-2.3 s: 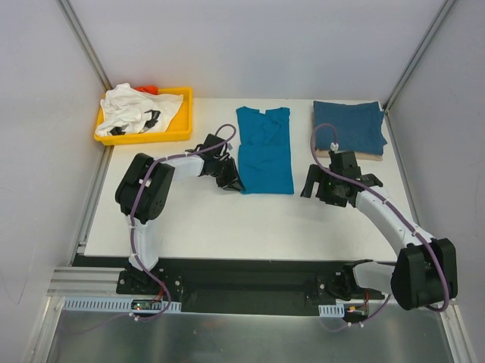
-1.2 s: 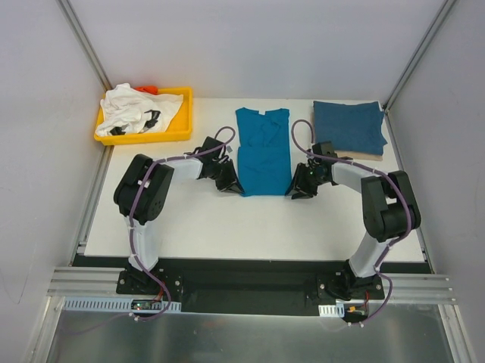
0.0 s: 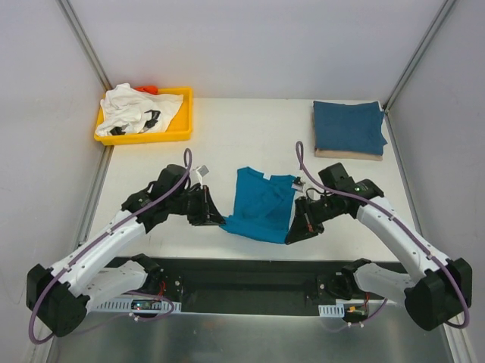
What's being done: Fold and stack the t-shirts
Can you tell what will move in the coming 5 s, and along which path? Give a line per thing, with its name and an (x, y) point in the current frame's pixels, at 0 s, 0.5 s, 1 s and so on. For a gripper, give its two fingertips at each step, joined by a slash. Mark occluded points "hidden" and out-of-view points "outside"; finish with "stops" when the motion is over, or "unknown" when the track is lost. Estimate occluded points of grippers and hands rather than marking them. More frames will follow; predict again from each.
robot's left gripper: (225, 221)/(225, 221) (225, 214)/(226, 213) (233, 197)/(234, 197) (240, 181)/(241, 181) (243, 174)/(244, 174) (247, 172)/(248, 172) (237, 171)/(259, 166) (243, 190)/(262, 187) (246, 215)/(260, 207) (243, 215)/(258, 208) (250, 166)/(267, 166)
robot's right gripper: (286, 242)/(286, 242) (286, 239)/(286, 239) (286, 222)/(286, 222) (293, 206)/(293, 206) (297, 194)/(297, 194) (297, 190)/(297, 191) (292, 180)/(310, 193) (271, 171)/(288, 181) (244, 167)/(258, 179) (241, 164)/(255, 177) (310, 136)/(335, 144)

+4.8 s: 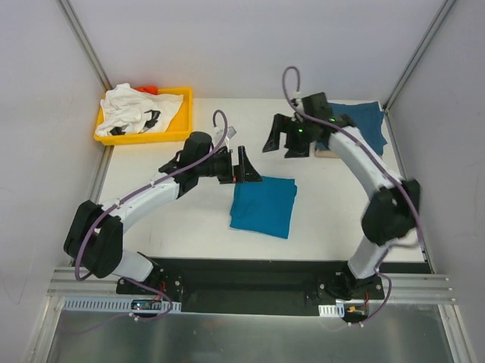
teal t-shirt: (264, 205) (264, 205) (264, 205) (264, 205) (264, 205) (254, 201) (274, 171) (302, 138) (318, 117) (318, 112) (320, 117)
robot's left gripper: (246, 180)/(262, 179) (249, 172)/(266, 167) (248, 181)/(264, 175) (230, 154)/(251, 153) (205, 178)/(228, 176) (201, 176)/(225, 173) (191, 172)/(216, 169) (183, 170)/(209, 165) stops
robot's right gripper: (264, 151)/(285, 156) (328, 172)/(354, 182) (316, 195)/(340, 204) (290, 206)/(311, 214) (281, 213)/(294, 216) (279, 211)/(280, 211) (293, 160)/(293, 160) (320, 123)/(320, 123) (325, 105)/(325, 105) (329, 92)/(330, 92) (336, 99)/(337, 99)

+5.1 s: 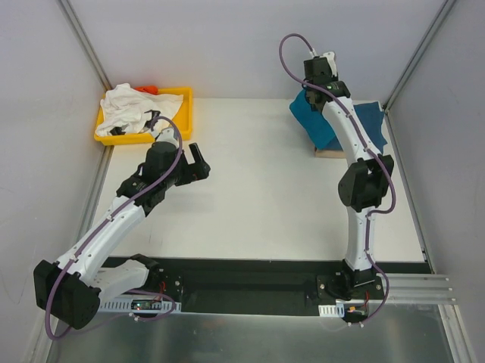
teal t-shirt: (320, 117) (336, 120) (341, 127) stops
robot's left gripper: (183, 172)/(208, 167) (184, 174)/(209, 168) (186, 174)/(211, 169) (187, 174)/(212, 168) (185, 172)/(210, 166) (189, 175)/(214, 169) stops
robot's right gripper: (337, 101)/(338, 101) (352, 111)/(352, 111) (358, 123)/(358, 123) (354, 128)/(369, 134) (345, 111)/(368, 119) (323, 106)/(336, 119) (339, 109)/(344, 125) (343, 101)/(350, 116) (329, 111)/(338, 126) (323, 125)/(332, 139) (329, 137)/(348, 145)

